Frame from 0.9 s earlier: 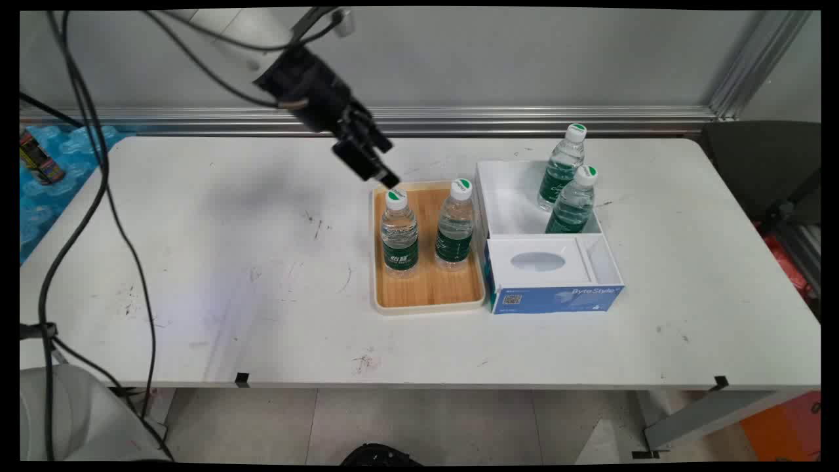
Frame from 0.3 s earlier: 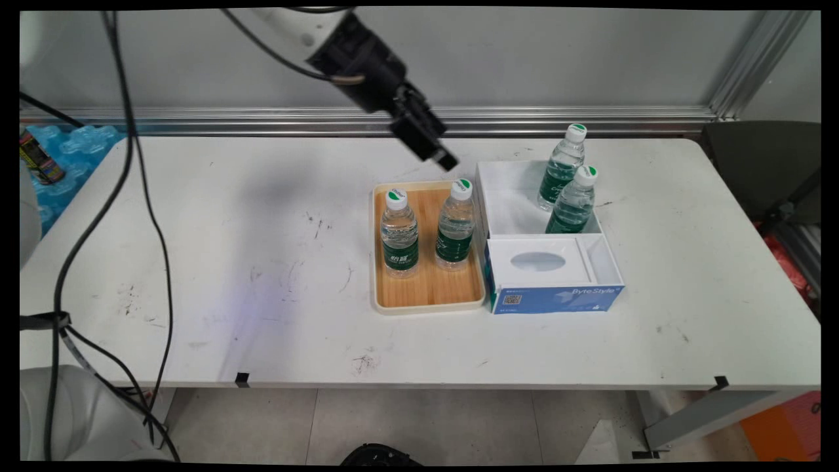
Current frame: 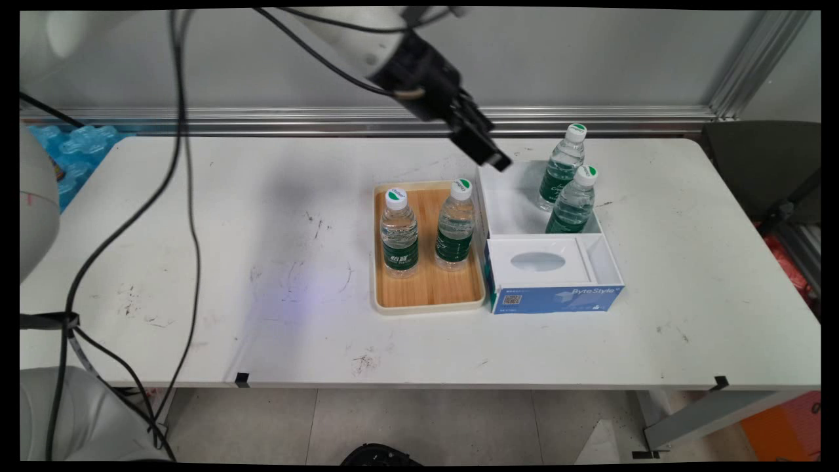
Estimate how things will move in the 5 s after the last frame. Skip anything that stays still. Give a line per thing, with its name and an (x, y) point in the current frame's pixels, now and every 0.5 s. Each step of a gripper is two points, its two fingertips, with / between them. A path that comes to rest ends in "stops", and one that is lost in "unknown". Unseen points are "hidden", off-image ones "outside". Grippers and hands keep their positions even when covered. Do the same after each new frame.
water bottle with green label: (572, 210) (572, 210) (572, 210) (572, 210) (572, 210) (573, 208) (573, 199) (551, 173) (508, 150) (456, 132) (437, 143)
black robot gripper: (506, 167)/(492, 127) (550, 184)/(533, 142) (578, 196)/(559, 156) (592, 204)/(574, 166) (598, 211)/(581, 173) (598, 208)/(586, 183) (600, 197)/(587, 173) (580, 169)/(566, 146) (535, 147)/(524, 125) (480, 131)/(473, 110) (458, 142)/(452, 122)

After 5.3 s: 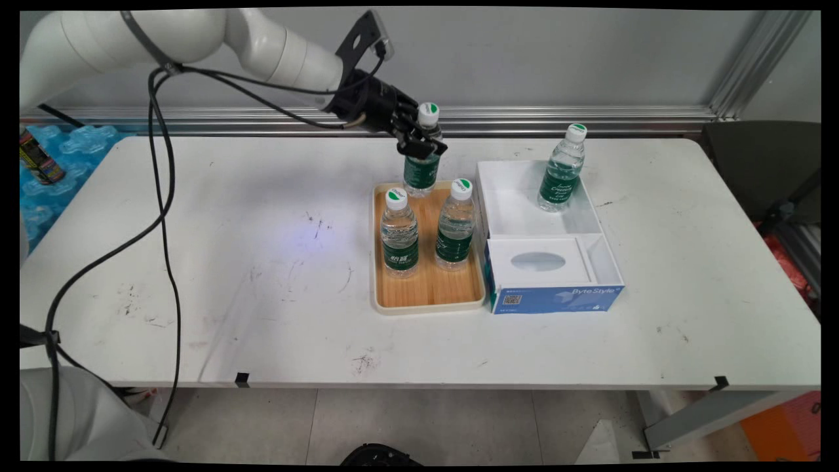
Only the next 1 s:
water bottle with green label: (423, 151) (431, 166) (439, 174)
black robot gripper: (443, 149)/(438, 130) (450, 164)/(445, 145) (459, 172)/(452, 151)

